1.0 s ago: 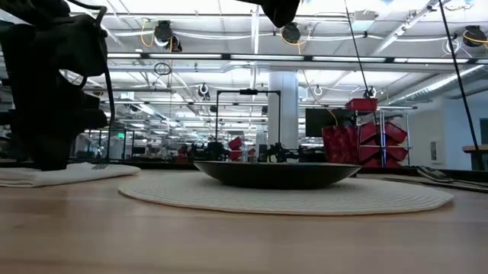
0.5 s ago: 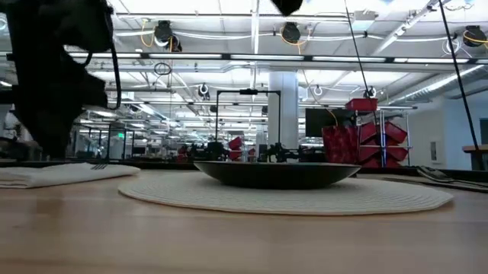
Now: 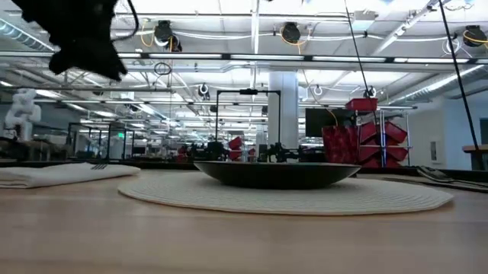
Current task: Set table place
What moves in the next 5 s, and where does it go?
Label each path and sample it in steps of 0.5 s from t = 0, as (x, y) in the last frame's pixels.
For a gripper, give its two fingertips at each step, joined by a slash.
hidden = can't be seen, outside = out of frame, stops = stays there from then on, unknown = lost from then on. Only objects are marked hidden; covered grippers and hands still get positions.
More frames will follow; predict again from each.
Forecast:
red translucent cup: (340, 151) (340, 151) (340, 151) (340, 151) (355, 152) stops
left gripper: (126, 73)/(120, 81) (131, 30)/(128, 41) (144, 5)/(143, 10) (168, 2)/(169, 11) (174, 4)/(175, 15) (170, 8)/(170, 18) (153, 5)/(153, 15) (133, 11)/(133, 21) (122, 9)/(125, 20) (117, 10)/(123, 21) (120, 31)/(125, 41)
right gripper: outside (282, 15)/(285, 15) (255, 78)/(258, 79) (311, 126)/(314, 127) (328, 134)/(331, 135) (341, 115)/(343, 116) (343, 85)/(346, 87) (346, 54)/(348, 57) (367, 23)/(368, 26) (393, 7)/(394, 11) (398, 17)/(399, 21)

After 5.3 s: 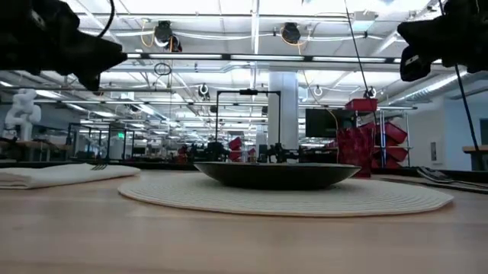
right gripper: (397, 27)/(398, 30) (395, 47)/(396, 51) (390, 48)/(391, 52) (384, 50)/(385, 54) stops

